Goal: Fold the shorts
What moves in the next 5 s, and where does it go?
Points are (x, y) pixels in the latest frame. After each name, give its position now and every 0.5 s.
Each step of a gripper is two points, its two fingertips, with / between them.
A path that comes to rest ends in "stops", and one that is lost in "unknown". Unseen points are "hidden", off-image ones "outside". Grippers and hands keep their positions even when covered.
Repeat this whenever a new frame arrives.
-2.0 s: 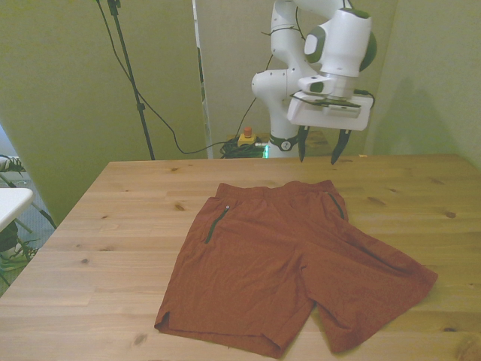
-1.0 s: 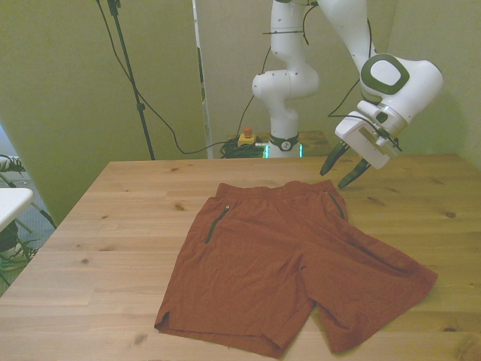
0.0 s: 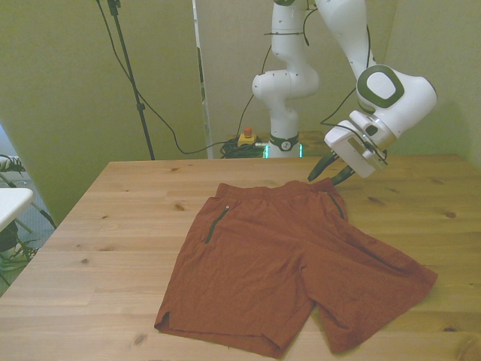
rust-orange shorts: (282, 268) (282, 268) (282, 268) (284, 264) (280, 265) (277, 265) (275, 265) (268, 265) (263, 265) stops
gripper: (311, 178)/(324, 188) (316, 183)/(323, 188) (318, 187)/(320, 188) (324, 174)/(324, 174) (296, 172)/(296, 172) (300, 178)/(300, 178) (291, 165)/(291, 165) (254, 163)/(254, 163) (233, 185)/(233, 185) (227, 186)/(238, 187) (225, 164)/(248, 167)

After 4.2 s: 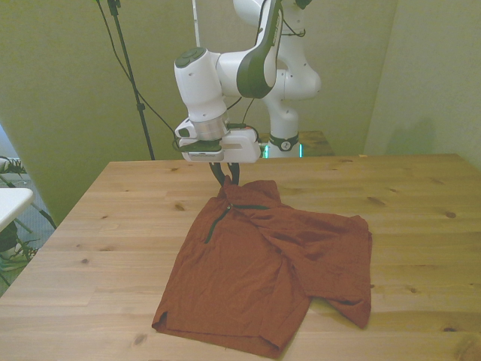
gripper: (229, 187)/(233, 187) (224, 181)/(242, 182) (253, 165)/(283, 170) (323, 196)/(341, 205) (348, 209)/(359, 218) (348, 210)/(361, 219) (346, 210)/(362, 217) (330, 215)/(349, 223) (331, 220)/(347, 227) (334, 226)/(344, 229) (335, 230)/(340, 231)

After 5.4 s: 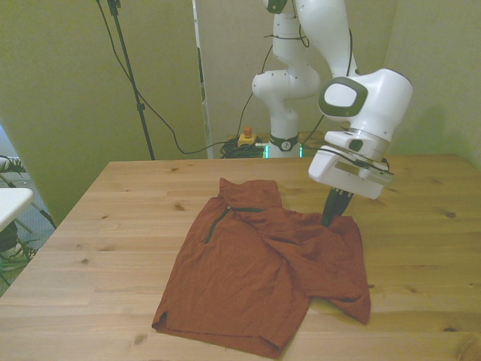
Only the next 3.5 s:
rust-orange shorts: (260, 266) (251, 270) (244, 272) (236, 273) (227, 275) stops
gripper: (324, 225)/(324, 225) (278, 224)/(278, 224) (248, 225)/(248, 225) (210, 235)/(210, 235) (169, 248)/(169, 248) (151, 254)/(162, 255) (205, 208)/(231, 208) (276, 167)/(313, 164)

